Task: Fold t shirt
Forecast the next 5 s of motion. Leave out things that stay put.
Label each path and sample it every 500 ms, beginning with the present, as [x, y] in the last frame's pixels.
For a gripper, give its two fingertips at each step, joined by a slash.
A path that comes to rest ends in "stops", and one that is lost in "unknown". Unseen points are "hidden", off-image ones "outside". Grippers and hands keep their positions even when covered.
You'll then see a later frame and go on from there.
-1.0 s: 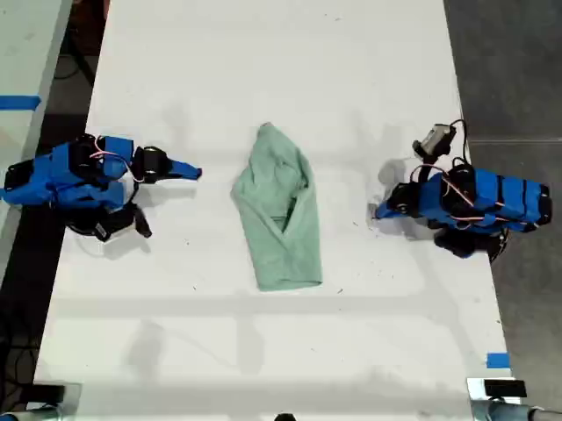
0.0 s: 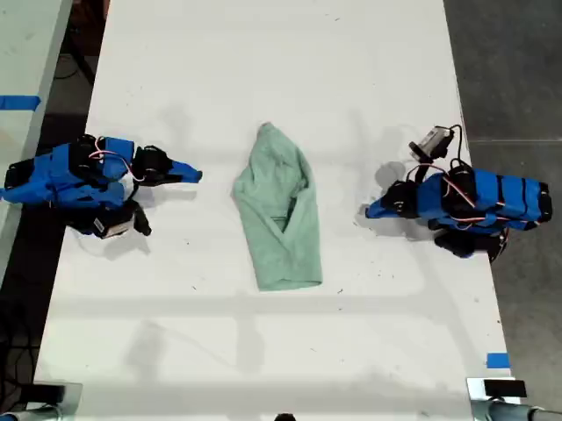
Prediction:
green cloth t-shirt: [280, 211] [280, 211] [280, 211] [280, 211] [280, 212] [279, 212] [280, 192] [279, 178] stops
robot's left gripper: [203, 179]/[203, 179] [202, 186]/[203, 186] [204, 189]/[204, 189] [206, 191]/[206, 191] [251, 262]/[260, 263] [270, 278]/[273, 279] [264, 213]/[264, 213] [236, 130]/[255, 121] [199, 169]/[200, 169] [189, 214]/[191, 213] [190, 215]/[192, 214]
robot's right gripper: [368, 212]/[368, 212] [367, 212]/[367, 212] [369, 213]/[369, 214] [367, 214]/[367, 215] [317, 245]/[335, 245] [314, 262]/[315, 262] [286, 215]/[287, 215] [311, 152]/[337, 161] [370, 188]/[370, 188] [377, 226]/[377, 226] [376, 227]/[379, 227]

